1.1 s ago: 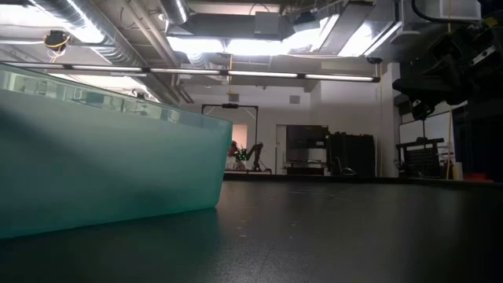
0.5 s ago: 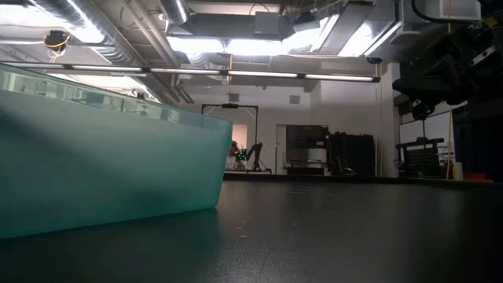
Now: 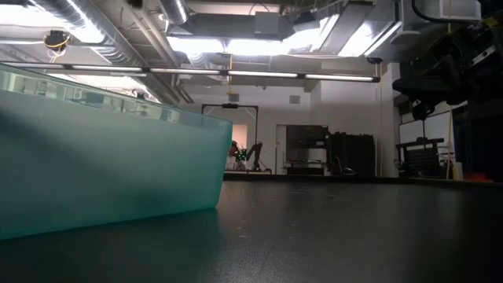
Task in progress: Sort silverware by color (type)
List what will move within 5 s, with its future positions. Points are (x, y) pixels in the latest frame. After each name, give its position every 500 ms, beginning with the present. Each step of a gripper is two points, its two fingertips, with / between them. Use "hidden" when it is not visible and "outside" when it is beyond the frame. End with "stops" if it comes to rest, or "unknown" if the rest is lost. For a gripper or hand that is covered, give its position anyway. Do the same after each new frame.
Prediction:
left gripper: outside (141, 10)/(140, 14) (124, 11)/(123, 16) (113, 6)/(113, 10) (111, 13)/(111, 17) (111, 26)/(111, 30) (113, 37)/(112, 42) (114, 54)/(113, 59) stops

